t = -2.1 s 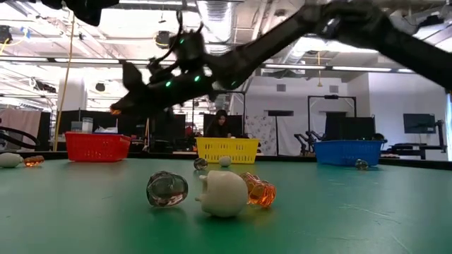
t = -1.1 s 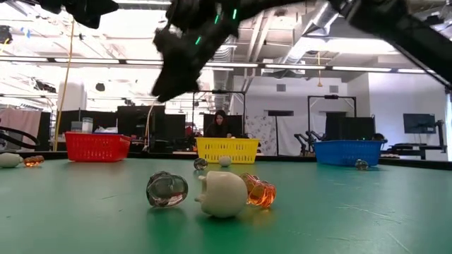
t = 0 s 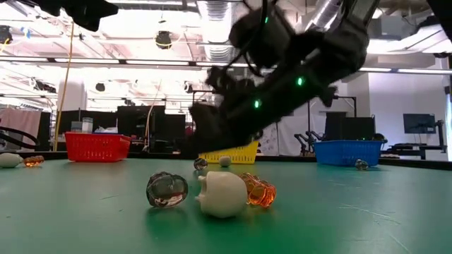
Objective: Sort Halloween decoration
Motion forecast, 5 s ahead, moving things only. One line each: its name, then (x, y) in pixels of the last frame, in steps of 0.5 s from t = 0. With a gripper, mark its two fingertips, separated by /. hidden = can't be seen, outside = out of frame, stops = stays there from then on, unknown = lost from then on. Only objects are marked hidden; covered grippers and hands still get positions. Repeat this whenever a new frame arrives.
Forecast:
gray translucent skull: (201, 164) (212, 142) (222, 120) hidden hidden hidden hidden hidden hidden hidden hidden
robot's left gripper: (117, 7)/outside (117, 8)/outside (117, 9)/(104, 1) (117, 8)/(104, 0) (117, 9)/(104, 1) (117, 9)/(104, 2) outside (133, 3)/outside (133, 6)/outside stops
robot's right gripper: (184, 153)/(202, 152) (191, 180)/(208, 177) (227, 120)/(232, 120) (325, 112)/(331, 109) (340, 139)/(349, 133) (315, 113)/(326, 111) outside outside outside outside outside

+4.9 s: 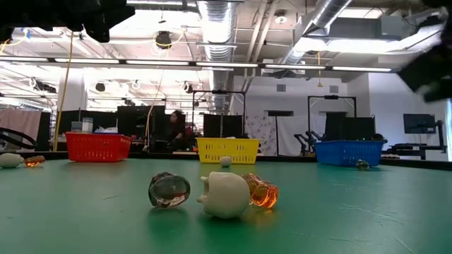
white skull: (10, 160) (10, 160) (10, 160) (10, 160) (10, 160) (10, 160) (10, 160) (10, 160) (10, 160) (10, 160) (29, 150)
robot's left gripper: (133, 8)/outside (134, 10)/(128, 3) (134, 14)/(131, 9) (127, 12)/(123, 6) (128, 17)/(124, 12) (108, 58)/(98, 51) (32, 123)/(28, 121) (3, 134)/(11, 134) outside/(9, 158) (1, 169)/(9, 169) (16, 159)/(17, 158)
robot's right gripper: outside (228, 101)/(230, 102) (123, 100)/(127, 101) (105, 106)/(110, 108) (108, 101)/(119, 104) (193, 57)/(194, 63) outside/(243, 5) outside outside outside outside

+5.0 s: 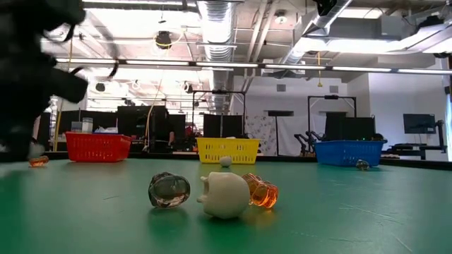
robot's left gripper: (16, 159)/(17, 158) (178, 117)/(180, 113) (227, 132)/(230, 130) (220, 112)/(226, 111) (178, 93)/(173, 90) outside outside outside outside outside (50, 112)/(41, 111)
robot's right gripper: outside outside (284, 0)/(282, 12) (287, 1)/(285, 13) outside/(292, 5) outside outside/(270, 4) outside/(268, 8) stops

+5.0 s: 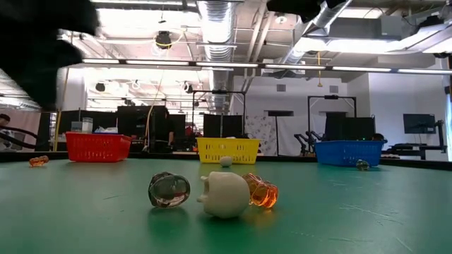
robot's left gripper: (50, 112)/(41, 111) (108, 117)/(111, 118) (103, 129)/(111, 130) (94, 117)/(98, 115) outside outside outside outside outside (210, 95)/(209, 97) (231, 131)/(233, 132)
robot's right gripper: outside/(267, 7) outside/(267, 7) (276, 2)/(269, 12) (276, 4)/(270, 14) (276, 3)/(271, 15) (275, 5)/(270, 16) (275, 5)/(270, 16) (275, 5)/(270, 16) (275, 4)/(270, 16) (276, 18)/(272, 26) (293, 47)/(289, 52)

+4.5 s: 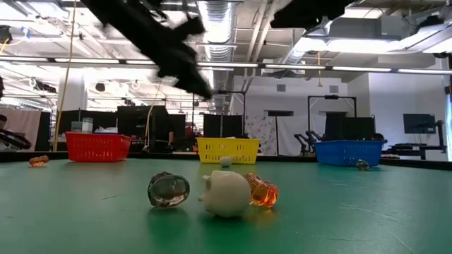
gray translucent skull: (362, 164) (362, 164) (362, 164) (362, 164) (362, 164) (360, 165) (350, 111) (335, 126) hidden hidden hidden
robot's left gripper: (210, 95)/(209, 97) (231, 131)/(233, 132) (226, 121)/(229, 122) (179, 75)/(180, 71) (155, 55)/(154, 48) (140, 52)/(138, 46) (139, 53)/(137, 46) (139, 52)/(137, 46) (139, 51)/(136, 44) stops
robot's right gripper: (276, 18)/(272, 26) (293, 47)/(289, 52) (341, 116)/(347, 117) (354, 147)/(367, 147) (346, 162)/(362, 163) (352, 175)/(365, 175) (343, 114)/(350, 112) (336, 126)/(343, 124) (344, 136)/(351, 134) (331, 127)/(346, 125) (421, 70)/(443, 93)

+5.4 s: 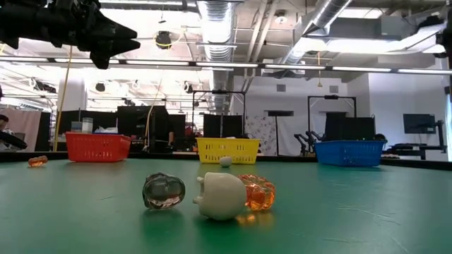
robot's right gripper: outside outside outside outside outside outside outside outside outside outside (313, 151)/(328, 160)

